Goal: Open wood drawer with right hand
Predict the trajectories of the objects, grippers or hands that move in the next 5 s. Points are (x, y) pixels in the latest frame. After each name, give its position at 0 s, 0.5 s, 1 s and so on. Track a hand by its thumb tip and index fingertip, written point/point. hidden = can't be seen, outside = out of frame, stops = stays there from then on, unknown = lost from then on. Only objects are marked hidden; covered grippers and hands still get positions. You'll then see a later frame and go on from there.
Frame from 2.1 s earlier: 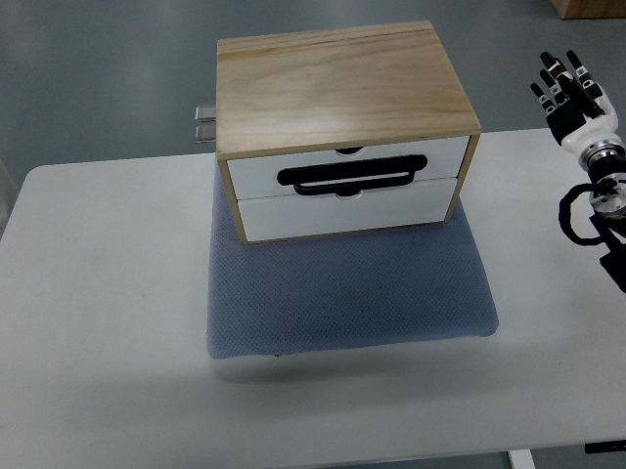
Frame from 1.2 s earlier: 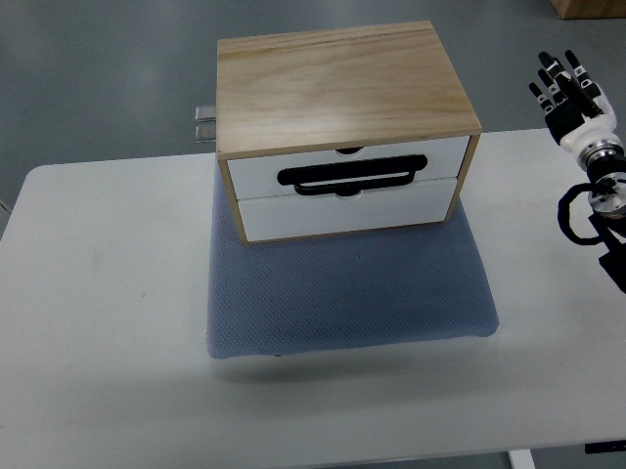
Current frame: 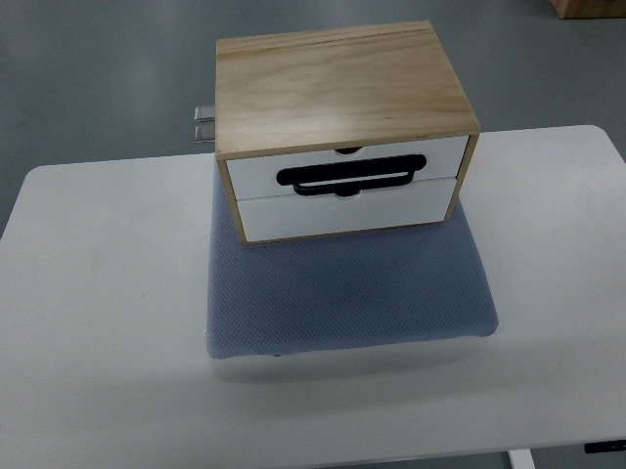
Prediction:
black and white robot hand: outside outside outside outside (391, 217)/(317, 162) (395, 220)/(324, 167) (399, 223)/(332, 171) (397, 224)/(333, 172) (388, 230)/(328, 179) (391, 238)/(328, 187) (399, 247)/(330, 200)

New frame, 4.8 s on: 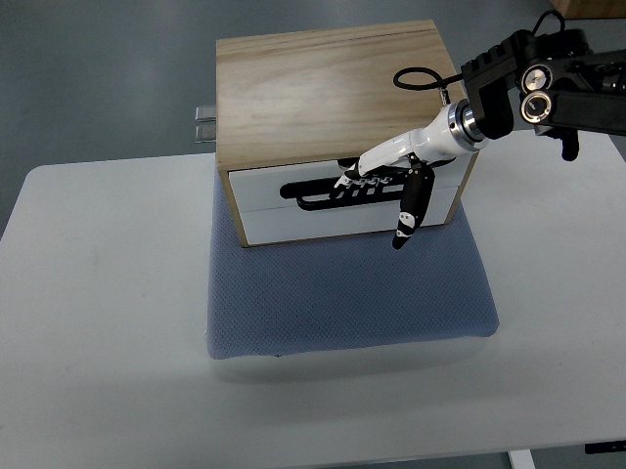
white drawer with black handle: (350, 179) (352, 182) (353, 184) (354, 186) (354, 188) (354, 189) stops
black and white robot hand: (396, 246)/(330, 197) (402, 247)/(331, 203) (400, 253)/(328, 208) (402, 257)/(328, 212) (395, 266)/(318, 223) (387, 271)/(309, 227) (391, 272)/(313, 230) (390, 276)/(312, 232) (390, 278)/(310, 231) (365, 203)/(275, 133) outside

